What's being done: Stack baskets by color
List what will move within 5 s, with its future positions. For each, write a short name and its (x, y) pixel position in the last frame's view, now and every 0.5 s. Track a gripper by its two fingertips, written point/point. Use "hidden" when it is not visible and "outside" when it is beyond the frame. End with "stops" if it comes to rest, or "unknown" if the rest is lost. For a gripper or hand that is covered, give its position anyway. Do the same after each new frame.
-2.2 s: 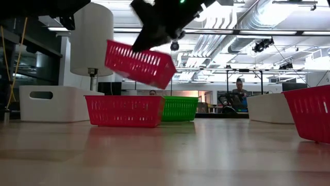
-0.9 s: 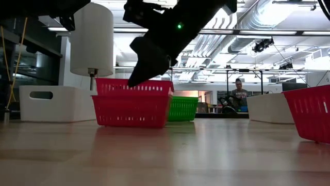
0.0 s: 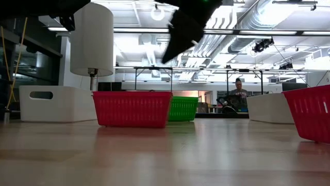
red slotted basket: (316, 114) (316, 114) (316, 114) (316, 114) (316, 114) (316, 114) (310, 106) (272, 64) (191, 31) (143, 49) (135, 69)
robot's right gripper: (164, 63)/(167, 58) (206, 54)/(209, 56) (215, 5)/(214, 14) (214, 4)/(212, 14) (281, 38)/(269, 53) (322, 107)/(304, 110) (321, 116)/(312, 117) (251, 60)/(250, 60) (209, 46)/(209, 46) (166, 54)/(166, 54) (168, 72)/(168, 72)

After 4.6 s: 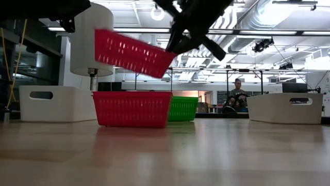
red slotted basket: (134, 53) (135, 70) (137, 80) (134, 104) stops
robot's left gripper: (90, 3)/(90, 3) (90, 5)/(90, 5) (92, 9)/(92, 9) (92, 9)/(92, 9) (92, 10)/(92, 10) (92, 9)/(92, 9) (92, 11)/(92, 11) stops
robot's right gripper: (163, 60)/(163, 60) (171, 73)/(171, 73) (172, 76)/(172, 76) (164, 72)/(176, 78) (206, 75)/(217, 75) (232, 74)/(235, 78) (207, 46)/(208, 49) (168, 87)/(168, 87) (155, 97)/(155, 97) (152, 95)/(152, 95) (162, 69)/(162, 69)

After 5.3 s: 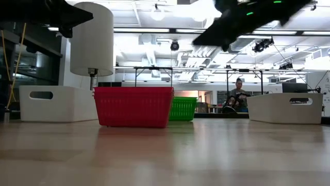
white bin with handles: hidden hidden hidden hidden hidden hidden (1, 82) (1, 82) (1, 82) (5, 30) (58, 5)
robot's left gripper: (93, 16)/(93, 16) (93, 16)/(93, 16) (97, 27)/(95, 24) (93, 44)/(90, 36) (25, 16)/outside outside outside outside outside outside outside
robot's right gripper: (192, 45)/(192, 45) (210, 26)/(210, 26) (210, 27)/(210, 27) (210, 30)/(210, 30) (211, 34)/(211, 34) (211, 35)/(211, 35) (211, 35)/(211, 35) (211, 36)/(211, 36) (211, 38)/(211, 38) (211, 38)/(211, 38) (211, 23)/(211, 23)

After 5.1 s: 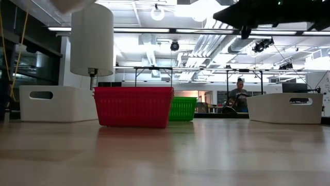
white bin with handles: (71, 1) (106, 8) (91, 43) (71, 62) (67, 72) (67, 77) (67, 83) (67, 83) (66, 86) (63, 94) (62, 96)
robot's left gripper: outside (102, 12)/(102, 12) (79, 45)/(79, 45) (55, 61)/(55, 61) (49, 69)/(49, 69) (49, 74)/(49, 74) (48, 76)/(50, 76) (60, 54)/(70, 55) (60, 63)/(61, 63) (66, 63)/(66, 63) outside
robot's right gripper: (212, 16)/(212, 16) (214, 17)/(214, 17) (214, 22)/(214, 22) (215, 32)/(215, 32) (216, 34)/(216, 34) (215, 34)/(216, 34) (215, 34)/(215, 34) (215, 34)/(215, 34) (215, 34)/(215, 34) (215, 33)/(215, 33) (214, 25)/(214, 25)

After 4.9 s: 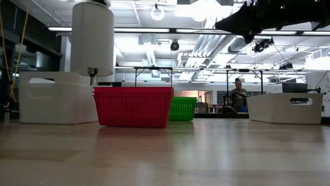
white bin with handles: (285, 108) (285, 108) (285, 108) (285, 108) (285, 108) (278, 103) (251, 85) (193, 67) (130, 51) (124, 52) (129, 55)
robot's left gripper: (108, 8)/(108, 8) outside (97, 1)/(97, 1) outside outside outside outside outside outside (96, 3)/outside (94, 25)/(95, 15)
robot's right gripper: (215, 26)/(215, 26) (214, 25)/(214, 25) (214, 24)/(214, 24) (220, 48)/(222, 50) (255, 91)/(268, 90) (255, 103)/(265, 104) (249, 93)/(249, 93) (189, 41)/(189, 41) (131, 39)/(131, 39) (126, 40)/(126, 40) (133, 44)/(133, 44)

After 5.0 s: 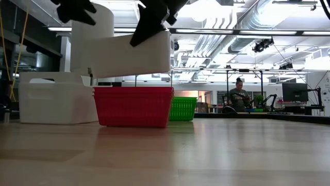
white bin with handles: (62, 104) (62, 104) (55, 104) (48, 103) (42, 103) stops
white bin with handles: (62, 96) (62, 96) (55, 96) (47, 96) (41, 96) stops
white bin with handles: (129, 55) (125, 53) (116, 52) (106, 51) (96, 43) (82, 16) (73, 18) (101, 8) hidden hidden hidden
robot's left gripper: (96, 23)/(96, 13) (94, 45)/(100, 38) (96, 54)/(98, 53) (96, 53)/(96, 53) (82, 32)/(82, 32) (66, 17)/(66, 17) (63, 17)/(63, 17) outside outside stops
robot's right gripper: (133, 44)/(133, 44) (130, 42)/(130, 42) (129, 41)/(129, 41) (125, 27)/(128, 27) outside (175, 11)/(180, 10) (206, 25)/(210, 19) (189, 43)/(193, 38) (102, 41)/(103, 41) (45, 64)/(45, 64) (62, 97)/(62, 97)

